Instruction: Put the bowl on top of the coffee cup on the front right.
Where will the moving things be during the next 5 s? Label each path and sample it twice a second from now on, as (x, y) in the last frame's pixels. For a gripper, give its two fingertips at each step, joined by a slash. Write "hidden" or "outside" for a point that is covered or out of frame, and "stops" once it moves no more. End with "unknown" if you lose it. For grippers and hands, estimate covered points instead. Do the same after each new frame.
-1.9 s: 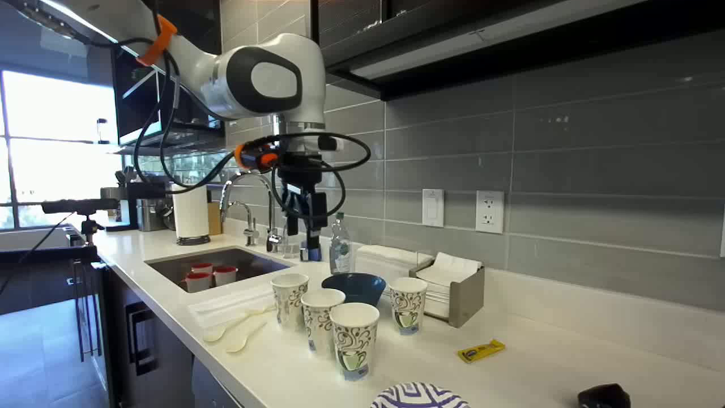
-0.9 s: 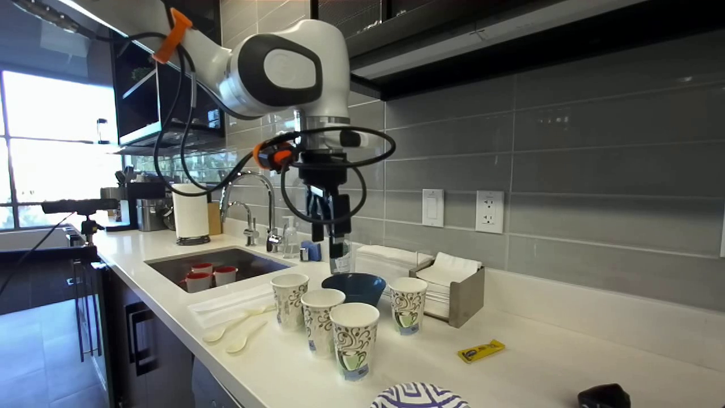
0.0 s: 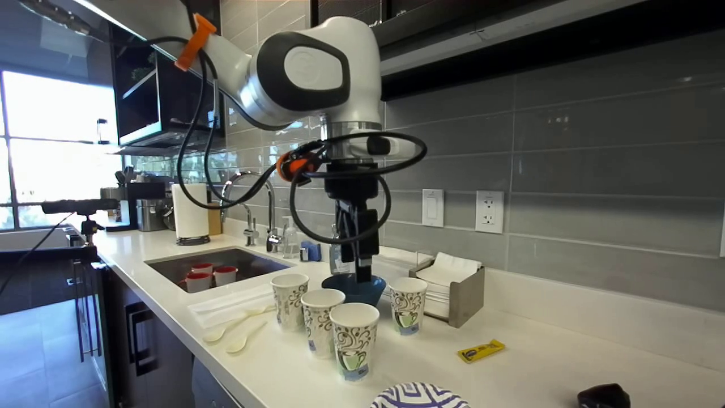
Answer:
blue and white patterned paper bowl: (420, 405) (420, 405) (420, 405) (420, 405) (420, 405) (420, 405) (418, 404) (425, 404) (427, 379) (424, 342) (393, 314)
gripper: (363, 280)/(349, 261) (394, 332)/(384, 301) (414, 353)/(404, 319) outside/(430, 382) outside outside outside outside outside (459, 361)/(458, 360) (451, 353)/(450, 352)

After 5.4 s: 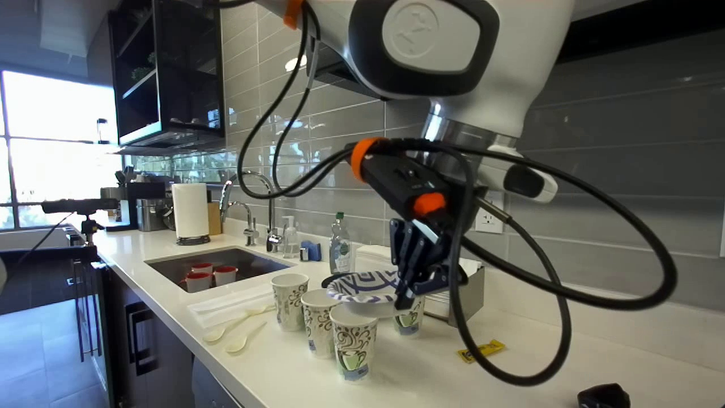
blue and white patterned paper bowl: (368, 292) (323, 268) (329, 276) (343, 285) (357, 295) (358, 300) stops
gripper: (403, 307)/(402, 306) (349, 280)/(349, 279) (345, 283)/(344, 282) (372, 293)/(371, 292) (385, 304)/(384, 303) (385, 310)/(384, 309) stops

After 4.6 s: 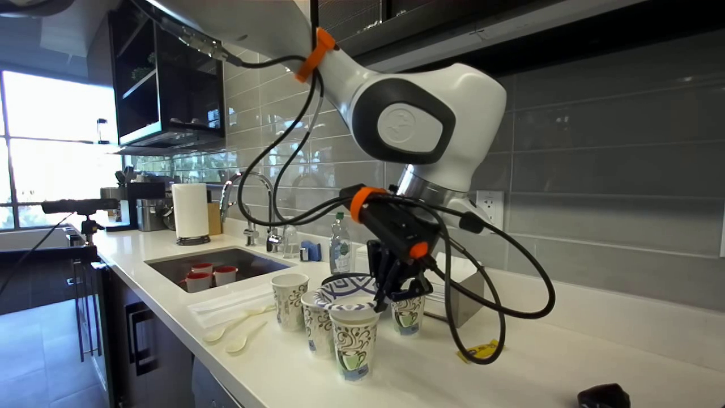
gripper: (379, 309)/(378, 308) (380, 311)/(379, 310) (387, 319)/(373, 302) (392, 323)/(369, 296) (381, 314)/(377, 309) (379, 312)/(378, 311) (380, 309)/(379, 308) (379, 307)/(378, 307) (376, 307)/(376, 306) (382, 313)/(371, 300) (407, 299)/(374, 269)

